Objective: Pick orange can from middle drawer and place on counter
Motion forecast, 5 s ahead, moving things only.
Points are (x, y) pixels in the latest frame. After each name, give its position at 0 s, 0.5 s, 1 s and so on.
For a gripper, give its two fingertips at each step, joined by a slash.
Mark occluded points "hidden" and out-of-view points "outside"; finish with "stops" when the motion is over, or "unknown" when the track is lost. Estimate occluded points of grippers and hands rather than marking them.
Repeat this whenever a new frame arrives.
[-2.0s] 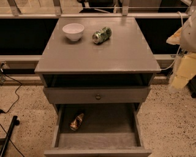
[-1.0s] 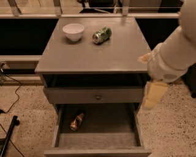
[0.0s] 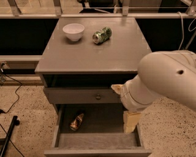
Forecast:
robot gripper with yellow fingers: (111, 86)/(127, 133) (90, 96)/(110, 133) (79, 102)/(103, 132) (75, 105)/(100, 132) (70, 109)/(97, 132) (71, 113)/(96, 132) (72, 114)/(96, 132) (71, 115)/(93, 132) (71, 118)/(89, 131) (72, 121)/(84, 130) (70, 123)/(81, 130)

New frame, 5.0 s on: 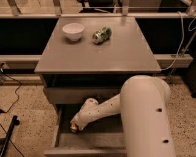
crushed orange can: (77, 124) (76, 125) (75, 125) (78, 116) (81, 107) (87, 96) (96, 78) (104, 63) (111, 48) (109, 51) (106, 52)
robot gripper with yellow fingers: (70, 123)/(81, 130) (70, 124)/(80, 132) (68, 125)/(78, 134) (71, 116)/(81, 126) (74, 108)/(84, 118) (79, 96)/(89, 107) (89, 76)/(99, 90) (96, 60)/(106, 74) (102, 44)/(113, 58) (101, 49)/(113, 59) (97, 48)/(114, 61)

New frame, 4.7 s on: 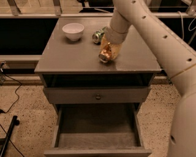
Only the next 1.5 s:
crushed orange can: (108, 52) (106, 52) (103, 53) (102, 53)
robot gripper with yellow fingers: (101, 50)/(113, 60) (96, 47)/(115, 62) (90, 44)/(116, 63) (87, 42)/(117, 64)

